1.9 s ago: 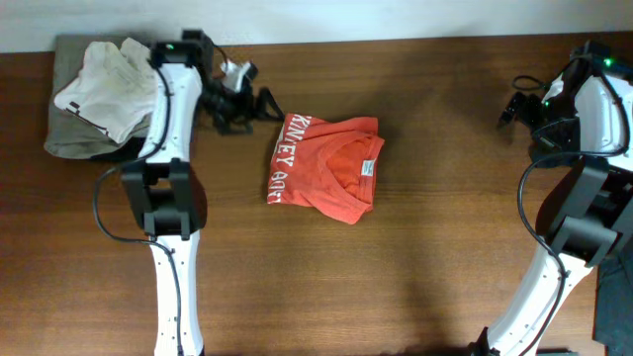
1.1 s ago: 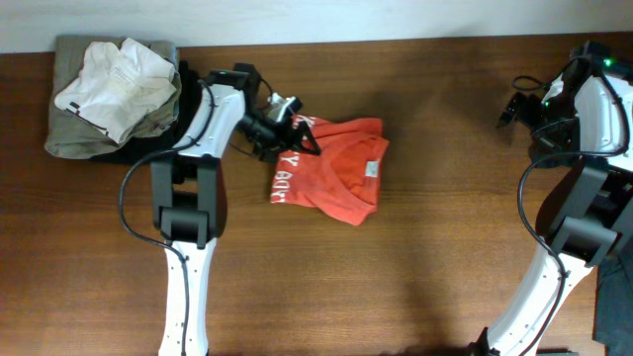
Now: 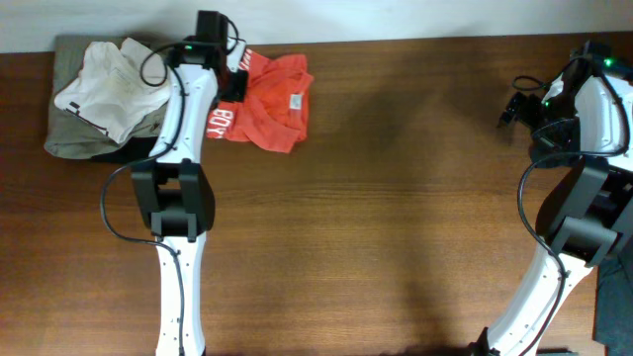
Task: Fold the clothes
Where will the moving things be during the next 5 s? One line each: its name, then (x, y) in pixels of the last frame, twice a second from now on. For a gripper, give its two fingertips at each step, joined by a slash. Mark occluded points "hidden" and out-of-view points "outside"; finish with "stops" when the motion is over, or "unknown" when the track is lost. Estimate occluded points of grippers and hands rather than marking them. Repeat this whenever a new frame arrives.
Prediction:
red T-shirt with white lettering: (261, 100) (219, 69) (173, 60) (152, 62) (137, 65) (125, 67) stops
robot's left gripper: (230, 91)/(232, 92) (196, 61)/(198, 62) (140, 55)/(143, 55) (98, 55)/(101, 54) (89, 67)/(92, 66) (49, 85)/(93, 66) (91, 83)/(91, 83) (72, 68)/(97, 57) (77, 94)/(132, 71) stops
robot's right gripper: (498, 126)/(534, 151) (498, 126)/(534, 151) (498, 126)/(534, 151) (498, 126)/(534, 151) (498, 126)/(534, 151) (498, 126)/(534, 151) (498, 126)/(534, 151) (498, 126)/(534, 151) (498, 126)/(534, 151) (501, 121)/(538, 147) (553, 52)/(610, 79)

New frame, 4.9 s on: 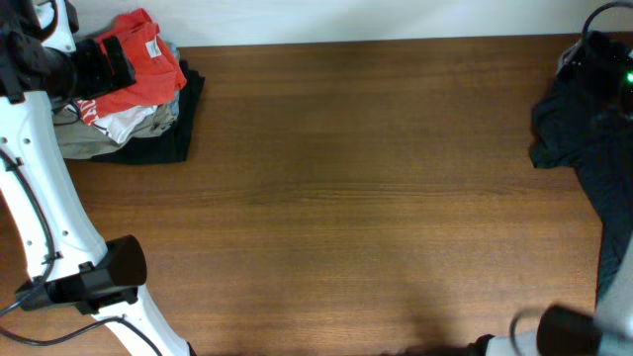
robot's left gripper: (78, 96)/(133, 73) (78, 95)/(133, 73) (78, 96)/(134, 73) (78, 96)/(134, 73) (78, 96)/(134, 73) (78, 96)/(134, 73) (78, 96)/(134, 73) (106, 135)/(173, 125) (129, 220)/(187, 207) (131, 224)/(186, 212) (127, 241)/(178, 223)
robot's right gripper: (561, 55)/(614, 84) (551, 162)/(631, 167) (464, 199)/(519, 198) (446, 210)/(497, 205) (438, 218)/(490, 210) stops

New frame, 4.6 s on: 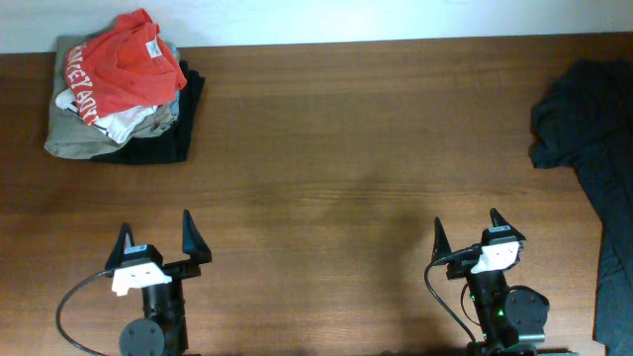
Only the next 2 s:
robot's left gripper: (128, 225)/(183, 211) (125, 241)/(177, 223) stops

